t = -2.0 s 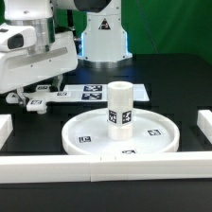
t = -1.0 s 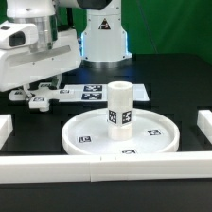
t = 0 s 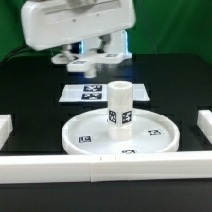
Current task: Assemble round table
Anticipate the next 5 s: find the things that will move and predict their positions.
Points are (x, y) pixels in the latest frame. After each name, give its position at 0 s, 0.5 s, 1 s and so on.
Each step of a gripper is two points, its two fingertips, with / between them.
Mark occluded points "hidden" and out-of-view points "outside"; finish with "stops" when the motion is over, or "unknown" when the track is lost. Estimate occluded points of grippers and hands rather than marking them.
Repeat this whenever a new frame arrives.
white cross-shaped table base: (88, 61) (98, 61) (107, 61) (117, 60) (118, 62) (119, 64) (120, 66) (120, 68) (117, 73) (117, 77) (117, 77)
gripper: (78, 66)/(99, 60) (103, 66)/(126, 60) (103, 65)/(126, 60) (104, 65)/(127, 60) (112, 71)/(134, 66) (110, 72)/(132, 66) (108, 72)/(130, 66) (108, 74)/(130, 68) (106, 80)/(127, 73) (106, 84)/(127, 77) (106, 84)/(127, 77)

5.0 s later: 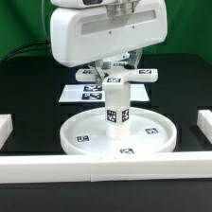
white cross-shaped table base: (117, 77) (118, 77) (121, 76) (124, 76) (128, 76) (134, 77) (142, 76) (144, 75) (144, 78) stops
white cylindrical table leg: (118, 110) (118, 110) (120, 110) (124, 110) (129, 111) (134, 111) (142, 110) (146, 109) (144, 111) stops
white round tabletop: (118, 133) (118, 133) (120, 133) (124, 133) (129, 134) (135, 134) (143, 134) (148, 132) (144, 134) stops
gripper: (106, 84)/(127, 77) (105, 84)/(127, 77) (105, 82)/(132, 78) (111, 81)/(138, 80) (115, 80)/(140, 81) (124, 79)/(140, 83) (139, 78)/(143, 84) (147, 75)/(143, 83) (150, 63)/(150, 72) (151, 55)/(156, 62) (145, 59)/(176, 61)

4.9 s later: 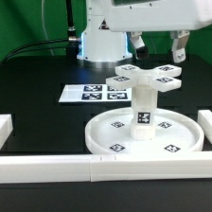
gripper: (145, 59)/(174, 61) (141, 61)/(179, 60) (145, 62)/(188, 57) (149, 65)/(181, 57) (155, 66)/(172, 57) (165, 66)/(167, 57) (162, 68)/(161, 58) (147, 72)/(149, 61) (145, 80)/(147, 68) (142, 89)/(145, 76) (142, 87)/(145, 78)

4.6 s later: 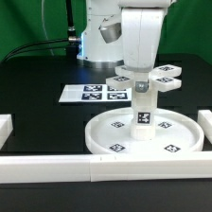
white cross-shaped table base: (144, 78) (145, 78) (146, 78) (147, 79) (149, 79) (151, 78) (152, 78) (152, 78) (151, 79) stops
white cylindrical table leg: (144, 111) (144, 112) (143, 112) (145, 112) (147, 112) (149, 111) stops
white round tabletop: (144, 134) (144, 134) (144, 134) (145, 134) (147, 134) (150, 134) stops
gripper: (143, 90)/(146, 76) (142, 87)/(145, 78) (137, 86)/(152, 79) (134, 85)/(158, 81) (134, 84)/(161, 82) (138, 82)/(166, 83) (141, 82)/(162, 84) (144, 81)/(158, 85) (150, 80)/(152, 85) (155, 80)/(147, 84) (156, 79)/(142, 84)

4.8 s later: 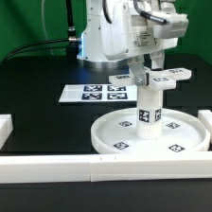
white round tabletop: (150, 134) (149, 134) (147, 133) stops
gripper: (156, 80)/(145, 84) (153, 76)/(142, 81) (157, 70)/(144, 77) (154, 65)/(146, 69) (141, 64)/(163, 63) (136, 66)/(168, 62) (138, 65)/(182, 60) (136, 66)/(177, 60) (126, 69)/(161, 60) (121, 71)/(147, 61) (126, 72)/(147, 62)

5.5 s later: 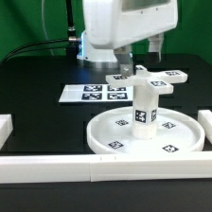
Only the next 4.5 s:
white cross-shaped table base: (146, 79) (146, 79) (146, 79) (144, 80) (141, 81) (139, 81) stops
white cylindrical table leg: (145, 111) (145, 111) (145, 111) (143, 112) (140, 112) (137, 112) (136, 113) (136, 112) (137, 112) (138, 111)
white round tabletop: (146, 133) (146, 133) (146, 133) (144, 134) (141, 134) (138, 135) (136, 135) (137, 135) (137, 135) (139, 134)
gripper: (134, 75)/(153, 65) (143, 77)/(160, 68) (136, 82)/(153, 71) (128, 88)/(147, 78) (130, 89)/(143, 81) (130, 89)/(143, 81) (126, 88)/(147, 81) (122, 86)/(149, 83) (122, 86)/(150, 84) (123, 84)/(150, 84)

